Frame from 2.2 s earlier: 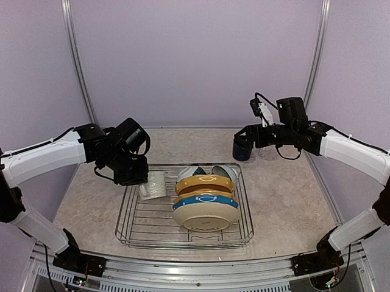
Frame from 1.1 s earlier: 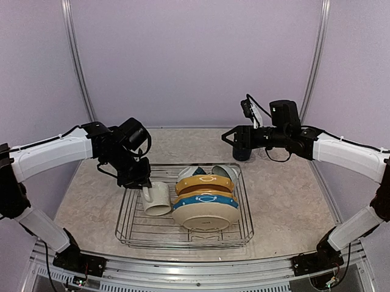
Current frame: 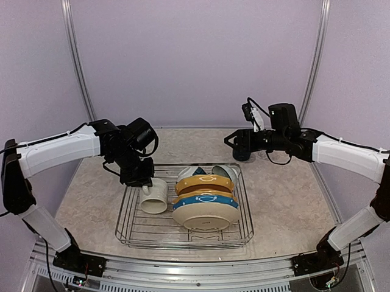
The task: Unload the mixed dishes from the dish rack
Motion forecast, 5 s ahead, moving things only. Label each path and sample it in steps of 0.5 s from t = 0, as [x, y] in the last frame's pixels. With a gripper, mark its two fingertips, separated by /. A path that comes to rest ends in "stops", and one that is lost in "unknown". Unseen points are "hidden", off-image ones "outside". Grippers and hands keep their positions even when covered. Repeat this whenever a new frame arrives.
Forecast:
cream ribbed mug: [154, 196] [146, 144] [170, 121] [186, 118] [190, 121] [198, 123] [209, 134] [215, 146] stops
robot's left gripper: [146, 185]/[151, 184] [131, 139]/[133, 135] [156, 117]/[157, 113] [170, 118]/[170, 113] [166, 128]/[167, 105] [136, 144]/[144, 118] [130, 163]/[142, 140] [136, 168]/[150, 146] [140, 170]/[155, 149] [142, 171]/[157, 150] [144, 174]/[160, 154]
robot's right gripper: [225, 141]/[238, 139] [210, 137]/[224, 133] [185, 128]/[203, 122] [195, 119]/[206, 116] [204, 118]/[206, 117] [212, 113]/[213, 112] [222, 136]/[223, 136] [226, 142]/[227, 141] [226, 144]/[229, 143] [221, 140]/[232, 134] [220, 128]/[236, 122]

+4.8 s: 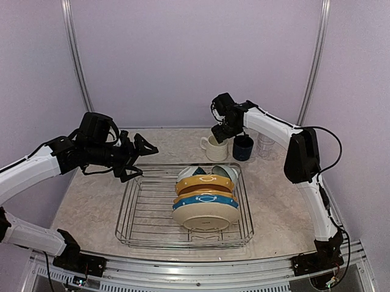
robot's left gripper: [142, 171]/[157, 151] [149, 174]/[166, 156] [158, 161]/[178, 149] [163, 158]/[185, 150] [179, 157]/[200, 149] [175, 166]/[199, 159] [158, 165]/[182, 158] [150, 170]/[174, 162] [149, 168]/[173, 160] [149, 168]/[173, 160] [156, 167]/[179, 158]
robot's right gripper: [219, 138]/[233, 131] [224, 132]/[239, 126] [227, 150]/[245, 145] [228, 147]/[248, 142] [236, 157]/[256, 150] [227, 150]/[247, 143] [211, 163]/[229, 153] [217, 170]/[228, 162] [223, 174]/[230, 168] [227, 171]/[231, 167] [229, 170]/[232, 167]

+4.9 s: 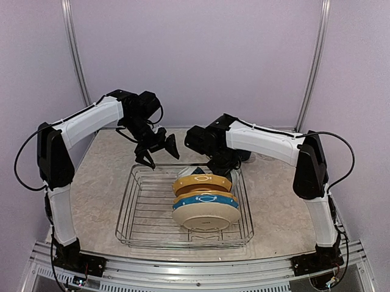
pale green bowl: [227, 179] [227, 177] [227, 174] [231, 169] [240, 159] [271, 154] [283, 156] [280, 162] stops
robot's left gripper: [156, 167]/[178, 158] [161, 171]/[183, 162] [162, 172]/[184, 163] [164, 173]/[186, 164] [164, 169]/[187, 160] [158, 156]/[181, 146] [151, 150]/[173, 139] [148, 141]/[169, 129] [148, 143]/[170, 132] [150, 146]/[171, 135] [153, 149]/[174, 138]
robot's right gripper: [228, 170]/[232, 167] [232, 166]/[235, 164] [237, 163]/[238, 162] [243, 157]/[244, 157] [253, 149]/[254, 149] [285, 155]/[286, 155] [298, 160]/[299, 161] [288, 166]/[288, 166] [283, 165]/[287, 167] [284, 162]/[296, 167] [257, 145]/[272, 149]

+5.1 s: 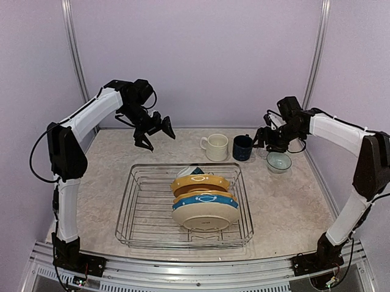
robot's left gripper: [154, 150]/[175, 139] [149, 166]/[171, 156] [149, 163]/[169, 152] [156, 165]/[174, 155] [165, 170]/[177, 164] [165, 174]/[176, 168] [168, 177]/[180, 171] [166, 180]/[178, 173] stops
robot's right gripper: [252, 146]/[266, 150] [212, 152]/[228, 162] [193, 160]/[210, 172] [187, 159]/[204, 173] [185, 155]/[200, 167] [180, 153]/[195, 165] [191, 166]/[209, 177] [183, 165]/[198, 177] [182, 162]/[192, 173] [180, 166]/[187, 174] [178, 167]/[182, 173]

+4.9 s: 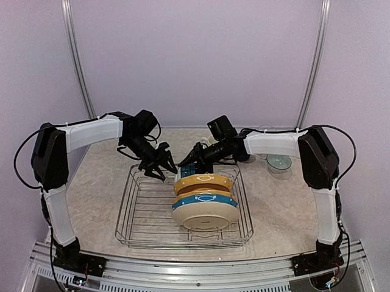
teal and white bowl: [186, 175] [183, 173] [180, 170] [175, 156] [197, 137] [261, 127] [286, 151] [289, 152] [287, 152] [284, 156] [281, 158]
yellow plate with fish motif: [204, 190] [208, 189] [208, 189] [216, 190] stops
wire dish rack: [185, 206] [196, 205] stops
yellow plate: [205, 204] [216, 204] stops
blue plate with fish motif: [205, 209] [216, 210] stops
cream plate: [206, 217] [216, 217] stops
robot's left gripper: [166, 179]/[177, 173] [160, 176]/[172, 170] [156, 178]/[168, 172] [151, 175]/[164, 168] [144, 163]/[159, 155] [140, 139]/[158, 126] [139, 128]/[159, 113] [138, 120]/[157, 106] [137, 122]/[157, 109] stops
robot's right gripper: [179, 167]/[183, 173] [175, 162]/[175, 163] [172, 158]/[172, 159] [167, 140]/[167, 142] [182, 123]/[183, 124] [244, 118]/[245, 119] [278, 153]/[279, 154] [275, 149]/[277, 149] [273, 152]/[274, 152] [271, 156]/[273, 156] [268, 152]/[274, 153]

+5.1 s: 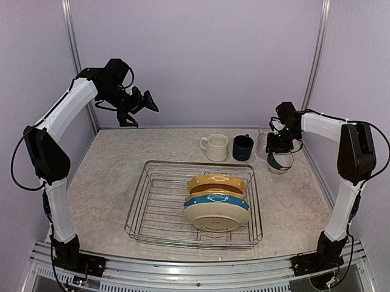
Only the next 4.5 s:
yellow plate with fish motif: [216, 190] [216, 190] [216, 190] [216, 190] [216, 190] [216, 188] [217, 186] [221, 184] [219, 167] [219, 134]
robot's left gripper: [138, 125]/[158, 111] [139, 129]/[159, 115] [147, 136]/[168, 123] [151, 142]/[169, 131] [155, 149]/[172, 138] [156, 149]/[174, 139] [157, 149]/[175, 138] [158, 150]/[176, 139] [158, 151]/[176, 140] [151, 143]/[168, 128]
robot's right gripper: [267, 151]/[275, 152] [267, 133]/[282, 134] [256, 135]/[269, 131] [247, 155]/[254, 141] [233, 183]/[235, 169] [223, 193]/[224, 181] [221, 186]/[221, 180] [223, 185]/[223, 181] [222, 163]/[223, 161] [223, 132]/[224, 130]

